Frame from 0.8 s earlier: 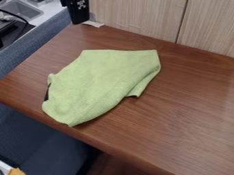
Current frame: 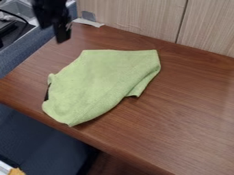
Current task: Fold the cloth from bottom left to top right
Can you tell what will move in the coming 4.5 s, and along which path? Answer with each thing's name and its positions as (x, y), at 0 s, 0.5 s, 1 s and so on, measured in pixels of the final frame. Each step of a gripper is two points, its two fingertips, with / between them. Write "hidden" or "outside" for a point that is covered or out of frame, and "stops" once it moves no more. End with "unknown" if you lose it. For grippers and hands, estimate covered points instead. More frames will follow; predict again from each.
green cloth: (98, 83) (98, 83) (98, 83) (98, 83) (96, 82) (95, 79) (106, 75) (118, 78) (118, 81) (114, 80)
black robot gripper: (44, 27)/(62, 42) (42, 49)/(61, 59) (40, 70)/(59, 77) (44, 81)/(56, 85) (46, 76)/(52, 78) (49, 51)/(55, 53) (96, 29)/(101, 33) (132, 59)/(137, 64) (134, 86)/(139, 90) (127, 83)/(135, 88)

